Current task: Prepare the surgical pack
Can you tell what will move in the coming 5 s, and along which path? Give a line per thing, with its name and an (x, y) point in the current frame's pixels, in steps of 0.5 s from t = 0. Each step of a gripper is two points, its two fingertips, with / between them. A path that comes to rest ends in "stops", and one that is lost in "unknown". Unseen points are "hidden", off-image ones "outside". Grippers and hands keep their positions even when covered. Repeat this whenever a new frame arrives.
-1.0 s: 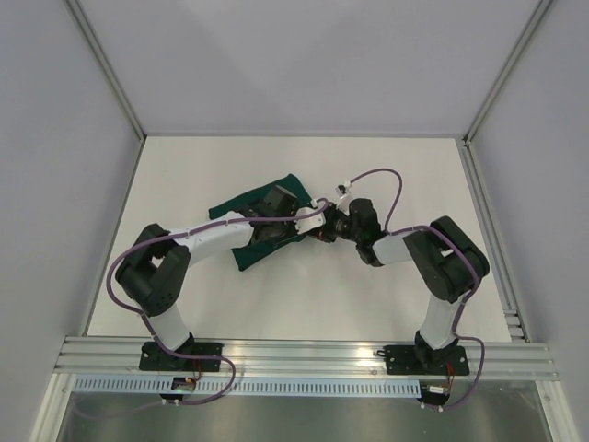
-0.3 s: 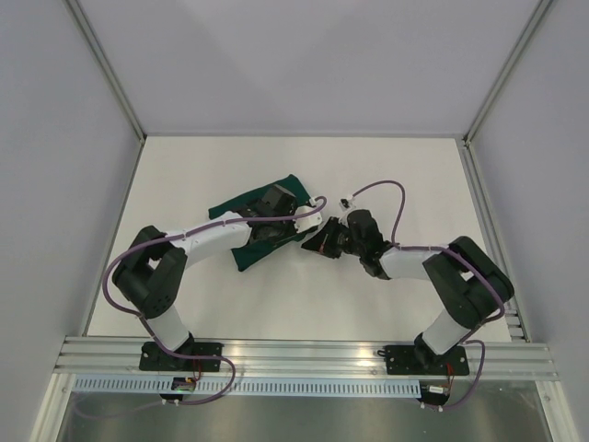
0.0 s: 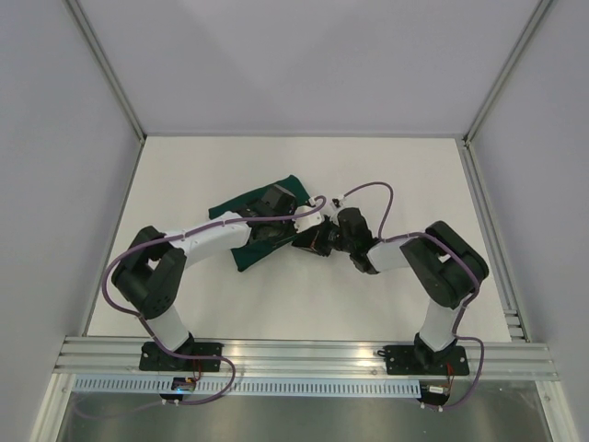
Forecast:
robot's left gripper: (284, 232)/(284, 233) (285, 228)/(286, 232) (286, 229)/(286, 229) (284, 227)/(284, 227) (286, 227)/(286, 227) (286, 227)/(286, 227) (288, 236)/(288, 237) (291, 237)/(294, 249) (284, 237)/(288, 251) (273, 265)/(273, 267) (278, 256)/(279, 265)
robot's right gripper: (293, 242)/(293, 242) (286, 234)/(286, 234) (285, 234)/(285, 234) (281, 229)/(281, 229) (278, 224)/(278, 224) (280, 219)/(280, 219) (302, 221)/(302, 221) (316, 222)/(321, 226) (308, 211)/(312, 212) (315, 219)/(315, 219) (322, 212)/(335, 216)

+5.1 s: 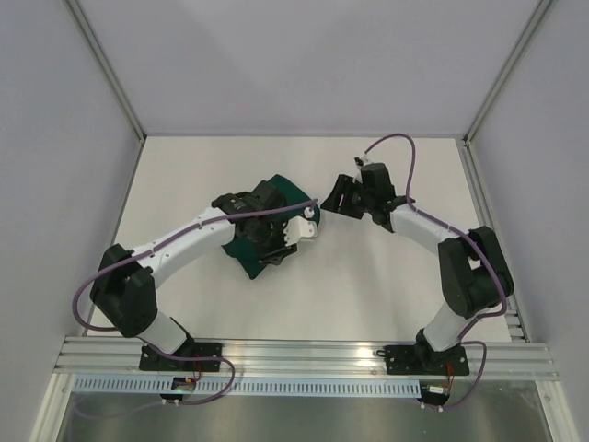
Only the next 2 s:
dark green wrapped surgical pack: (265, 225) (265, 225) (267, 221) (272, 215) (275, 212)
robot's left gripper: (279, 254)/(280, 264) (230, 231)/(236, 239) (202, 236)/(210, 242) (192, 236)/(200, 242) (185, 241)/(195, 247)
robot's right gripper: (322, 206)/(336, 210) (300, 199)/(312, 200) (303, 196)/(303, 196) (314, 177)/(337, 178) (394, 175)/(425, 184)

